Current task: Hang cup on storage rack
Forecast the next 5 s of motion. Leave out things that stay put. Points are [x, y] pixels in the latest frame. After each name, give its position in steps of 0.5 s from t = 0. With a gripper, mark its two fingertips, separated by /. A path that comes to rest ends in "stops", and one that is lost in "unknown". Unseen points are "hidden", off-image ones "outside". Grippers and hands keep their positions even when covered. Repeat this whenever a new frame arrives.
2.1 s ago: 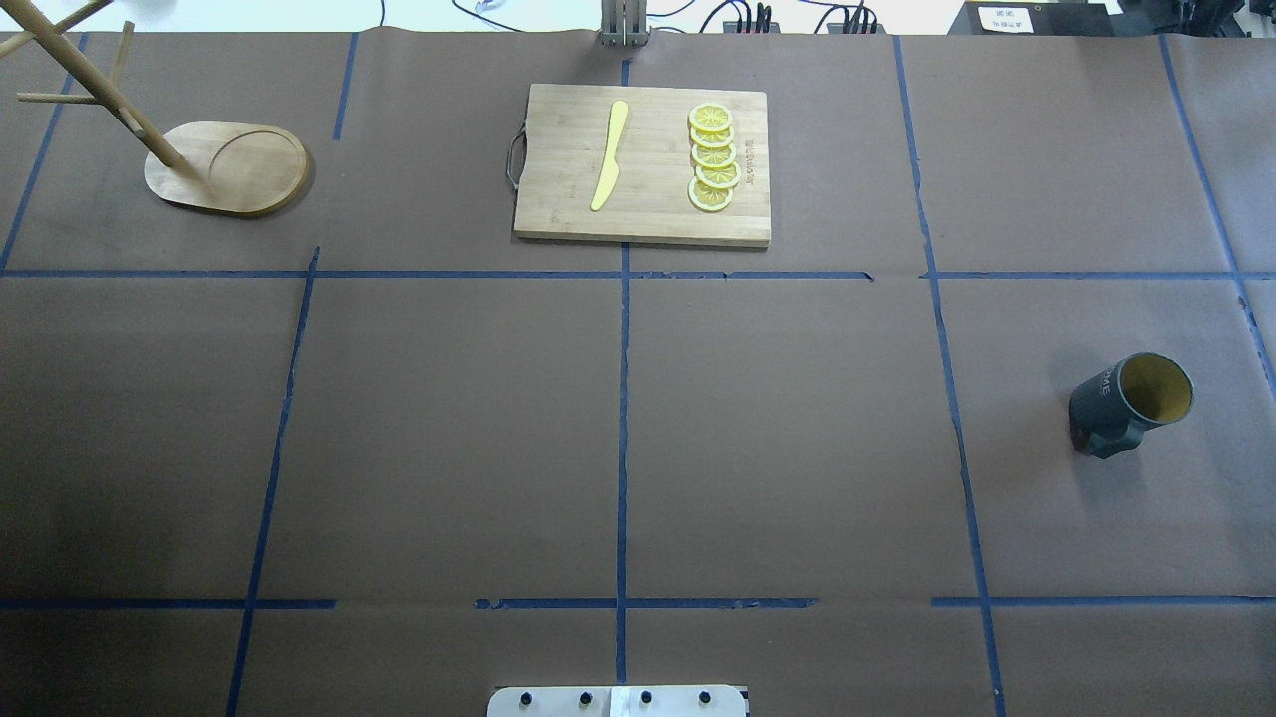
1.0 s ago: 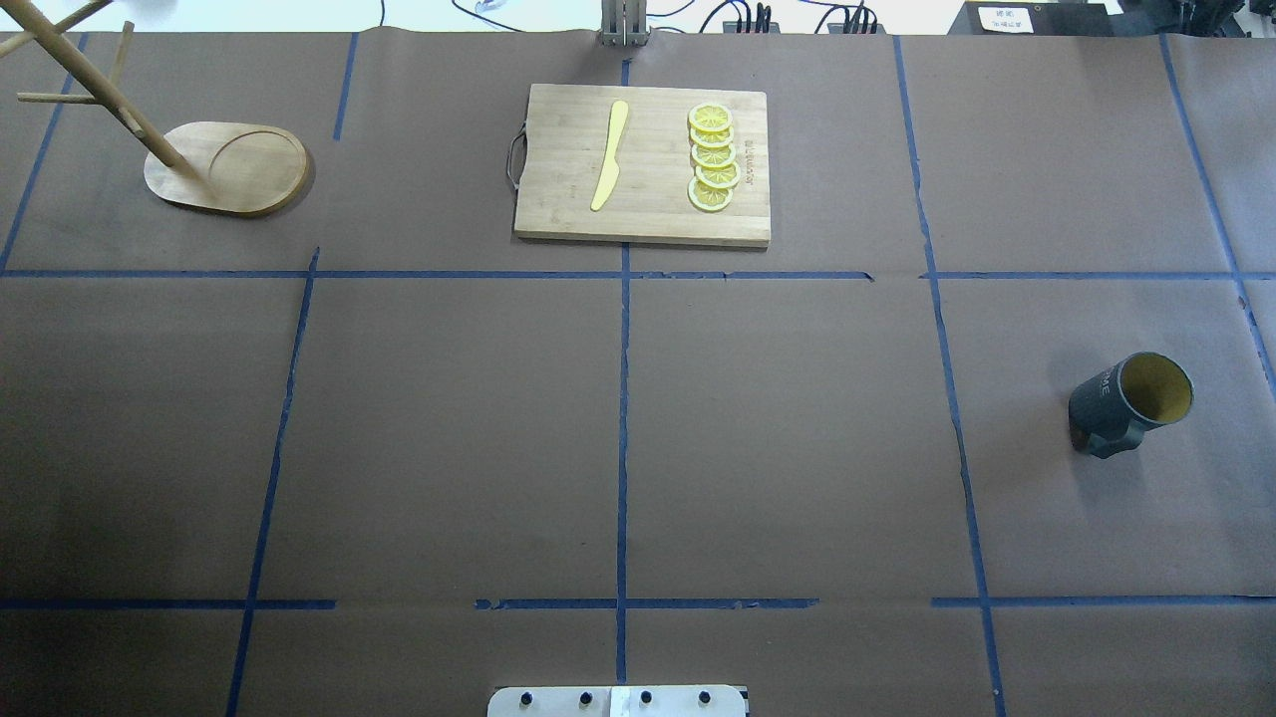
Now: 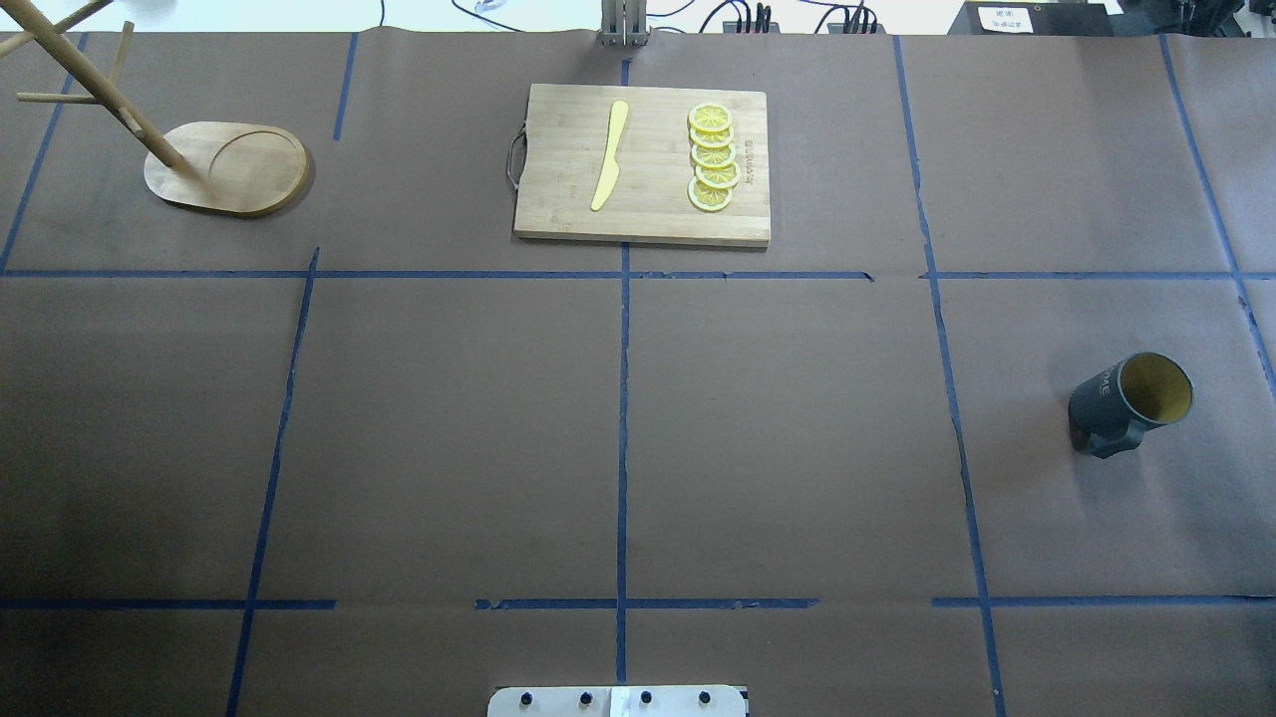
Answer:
dark teal cup: [1128, 402] [1128, 402] [1128, 402] [1128, 402] [1135, 399] [1145, 394] [1130, 357] [1026, 278] [802, 273] [643, 300] [605, 331]
robot's right gripper: outside [1235, 325]/outside [1172, 363]/[1250, 371] [1141, 375]/[1217, 380] [1130, 383]/[1189, 386] [1159, 398]/[1163, 398] [1184, 364]/[1188, 364] [1076, 277]/[1080, 278] [816, 273]/[820, 274] [665, 305]/[669, 306] [621, 340]/[625, 341]

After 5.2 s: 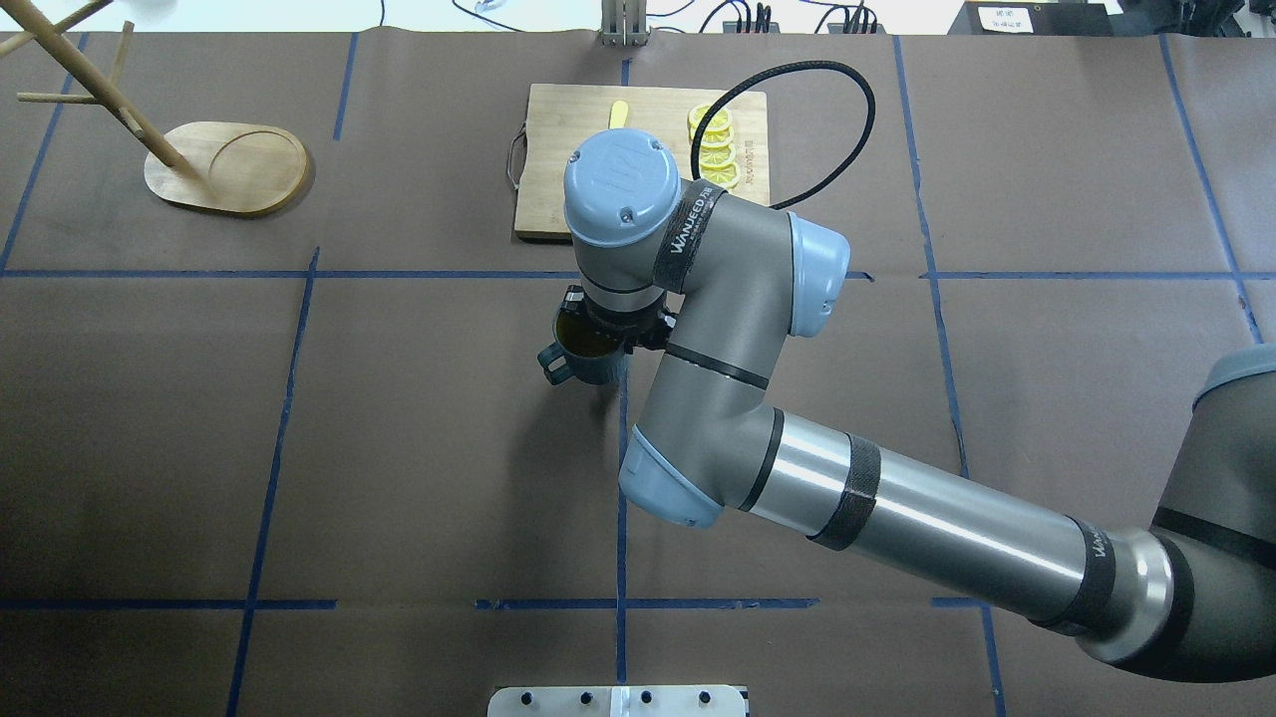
robot's left gripper: outside outside outside outside outside outside/[39, 237] [231, 224]/[286, 270] [395, 286]/[441, 340] [476, 335]/[523, 390] [510, 345]/[554, 397] [536, 345]/[579, 395]
robot's right gripper: [625, 345]/[629, 346] [630, 348]/[636, 350] [611, 342]/[659, 360] [631, 285]/[709, 320] [776, 222]/[859, 259] [944, 198]/[1030, 221] [1142, 191]/[1224, 192] [1269, 193]/outside outside outside outside

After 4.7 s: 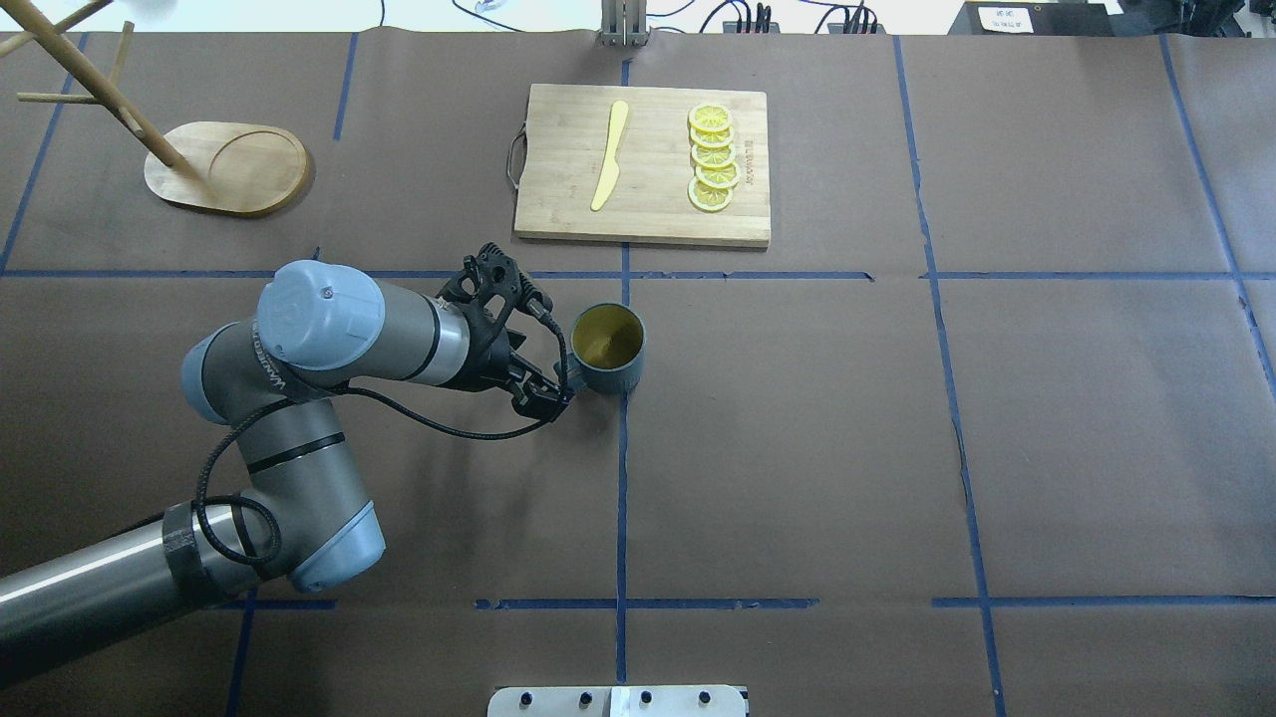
dark teal cup: [604, 351] [604, 351] [604, 337] [604, 314] [553, 233] [471, 130] [415, 39] [331, 5] hidden hidden hidden
robot's left gripper: [520, 346]/[563, 397] [539, 345]/[581, 394] [552, 361]/[581, 394] [574, 366]/[585, 374] [527, 282]/[539, 286] [461, 197]/[473, 192] [431, 99]/[439, 85] [348, 27]/[345, 7] [285, 0]/outside outside outside

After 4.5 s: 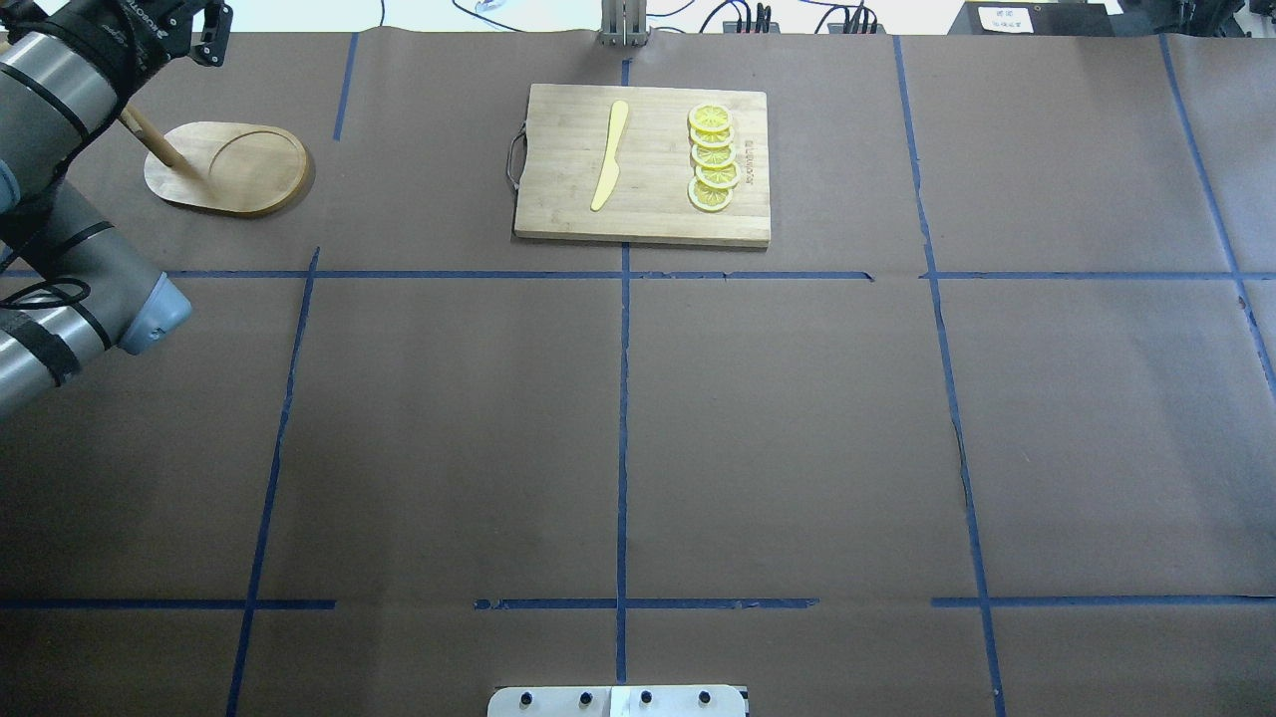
dark teal cup: hidden hidden hidden [152, 12] [118, 33] [99, 36] stops
robot's left gripper: outside outside outside [160, 20]/[142, 2] [136, 50]/[119, 33] [133, 58]/[116, 41] [133, 75]/[76, 18] [54, 44]/outside [10, 62]/outside [2, 69]/outside outside

